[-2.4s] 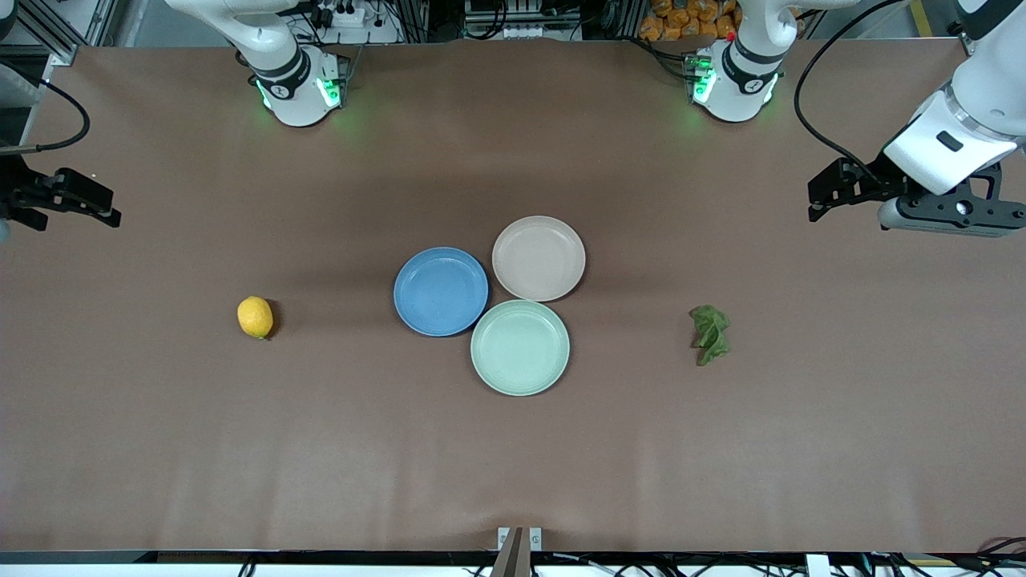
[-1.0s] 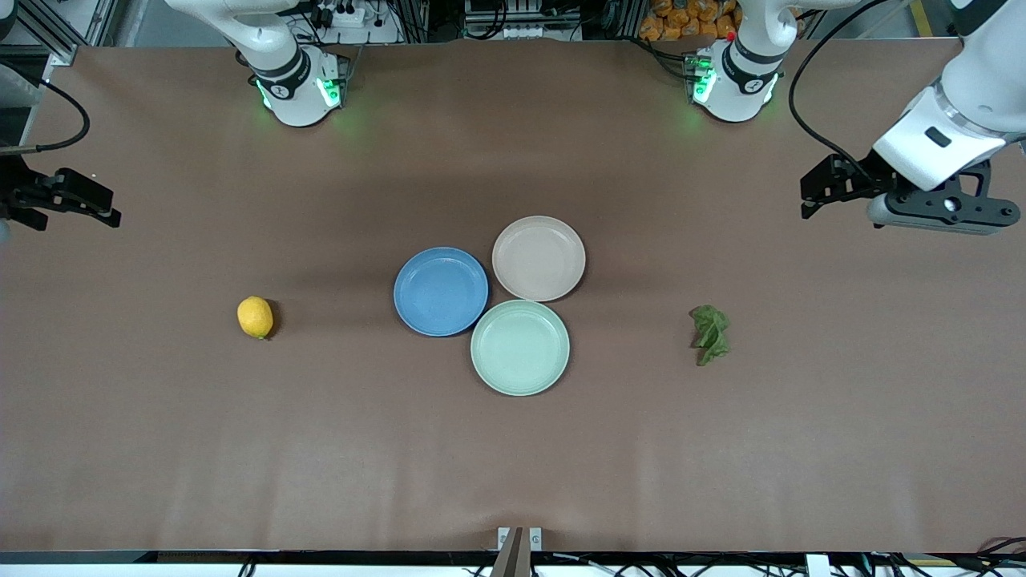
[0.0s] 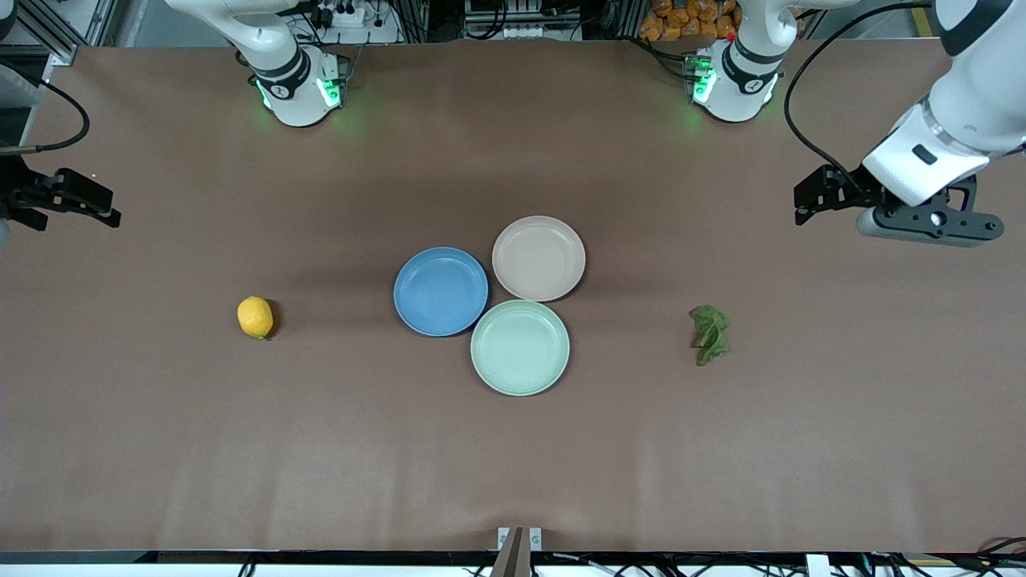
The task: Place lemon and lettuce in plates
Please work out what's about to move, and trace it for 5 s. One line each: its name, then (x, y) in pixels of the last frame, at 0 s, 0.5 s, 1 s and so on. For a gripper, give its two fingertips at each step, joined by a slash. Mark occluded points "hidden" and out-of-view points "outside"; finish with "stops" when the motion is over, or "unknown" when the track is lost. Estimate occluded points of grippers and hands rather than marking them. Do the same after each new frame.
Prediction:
robot's left gripper: (799, 221)/(863, 229) (773, 252)/(833, 260) (743, 291)/(800, 300) (731, 310)/(785, 319) (708, 324)/(760, 335) (702, 337)/(752, 347) (706, 342)/(752, 350) (697, 338)/(740, 344) (691, 335)/(733, 340) stops
robot's right gripper: (49, 224)/(116, 221) (49, 224)/(117, 221) (51, 224)/(118, 221) (82, 239)/(144, 236) (112, 262)/(170, 259) (140, 279)/(194, 276) (162, 292)/(212, 290) (183, 311)/(231, 309) (202, 314)/(247, 312) (215, 313)/(258, 312) (225, 315)/(267, 313)

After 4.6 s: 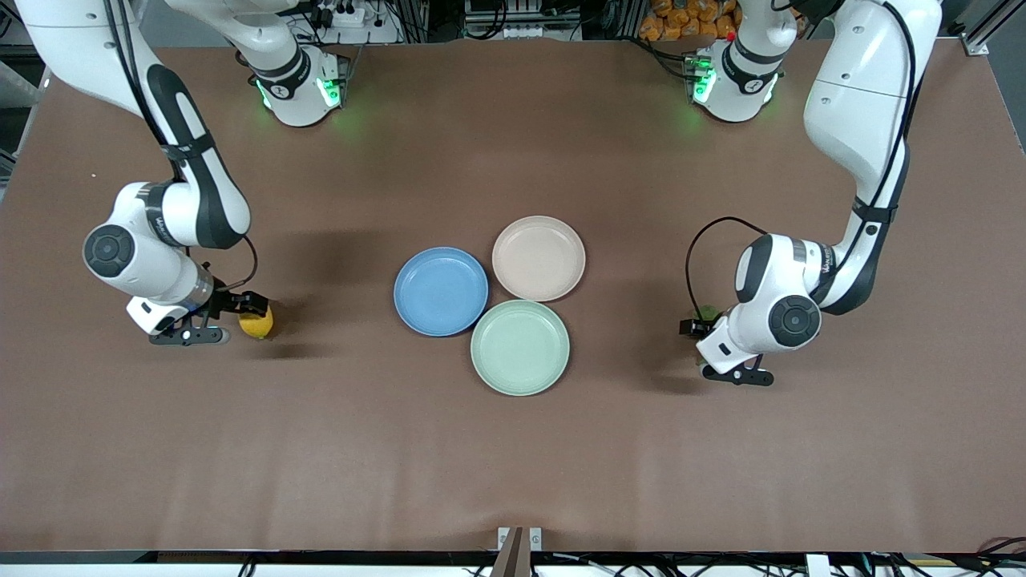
yellow lemon: (255, 317) (255, 317) (255, 317) (255, 317) (255, 317) (257, 316) (261, 315) (267, 317) (293, 316) (340, 310) (385, 301)
green lettuce leaf: (710, 333) (710, 333) (710, 333) (710, 331) (712, 333) (711, 329) (694, 315) (660, 294) (636, 280) hidden hidden
robot's left gripper: (689, 332)/(731, 336) (688, 331)/(730, 336) (687, 330)/(729, 335) (697, 332)/(716, 334) (707, 335)/(709, 335) (719, 333)/(721, 333) (690, 311)/(692, 311) (660, 293)/(662, 292) (621, 272)/(623, 272) (587, 256)/(589, 256) (564, 258)/(565, 258)
robot's right gripper: (218, 315)/(261, 313) (227, 316)/(269, 314) (232, 320)/(273, 318) (238, 321)/(278, 319) (243, 322)/(279, 320) (250, 323)/(275, 322) (253, 318)/(278, 316) (255, 322)/(281, 320) (281, 322)/(306, 321) (335, 316)/(360, 316) (374, 304)/(400, 305)

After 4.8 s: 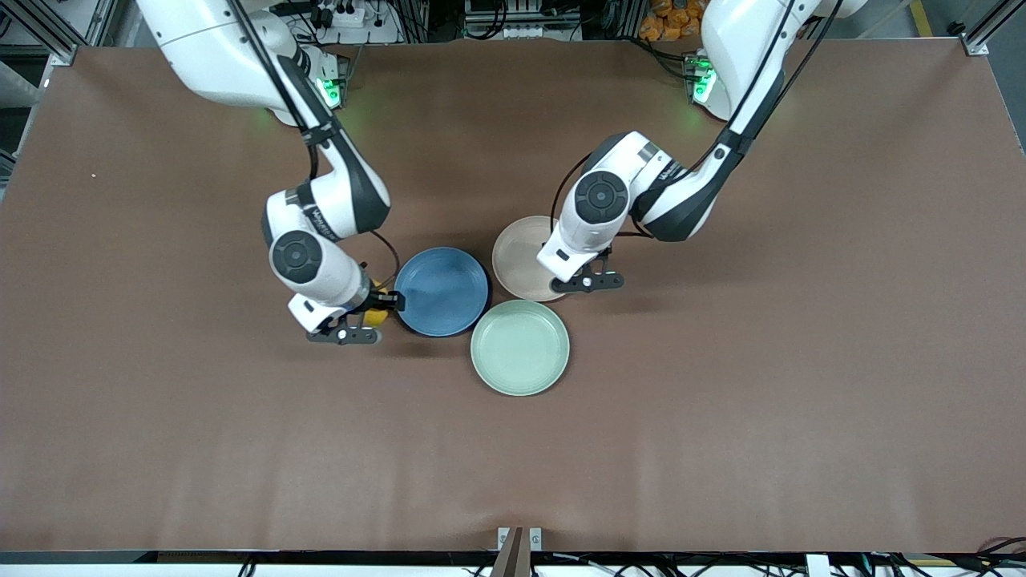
yellow lemon: (374, 305) (410, 293) (431, 285) (441, 286) stops
robot's left gripper: (570, 258)/(572, 258) (555, 255)/(557, 255) (546, 249)/(551, 248) (530, 260)/(565, 257) (551, 286)/(594, 280) (583, 307)/(627, 303) (631, 329)/(676, 328) (671, 332)/(718, 334) (698, 325)/(744, 328) (717, 300)/(762, 303) (743, 294)/(793, 299)
robot's right gripper: (363, 308)/(389, 309) (403, 291)/(429, 293) (420, 284)/(445, 285) (431, 287)/(456, 287) (434, 290)/(458, 291) (426, 291)/(464, 291) (423, 295)/(463, 296) (418, 297)/(459, 299) (388, 307)/(433, 306) (341, 331)/(390, 327) (283, 339)/(334, 332)

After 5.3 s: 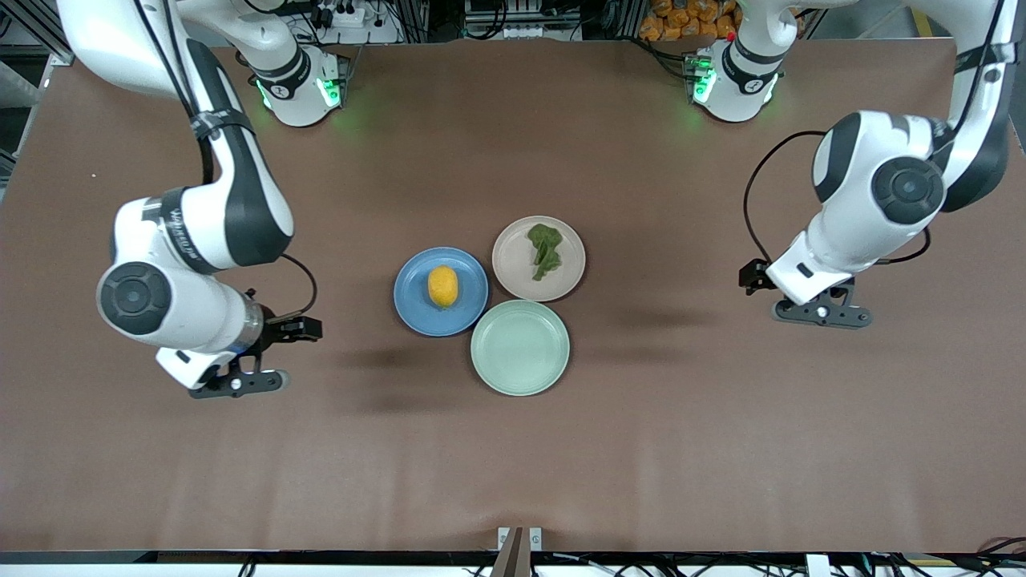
robot's left gripper: (750, 291)/(804, 297) (763, 276)/(819, 280) (785, 260)/(846, 262) (801, 239)/(866, 241) (810, 235)/(876, 238) (815, 221)/(882, 224) (821, 215)/(889, 218) (829, 215)/(899, 217) stops
robot's right gripper: (259, 342)/(312, 336) (199, 343)/(254, 336) (170, 319)/(226, 312) (140, 291)/(197, 286) (106, 259)/(166, 255) (80, 231)/(143, 228) (63, 210)/(128, 207) (52, 229)/(119, 226) stops

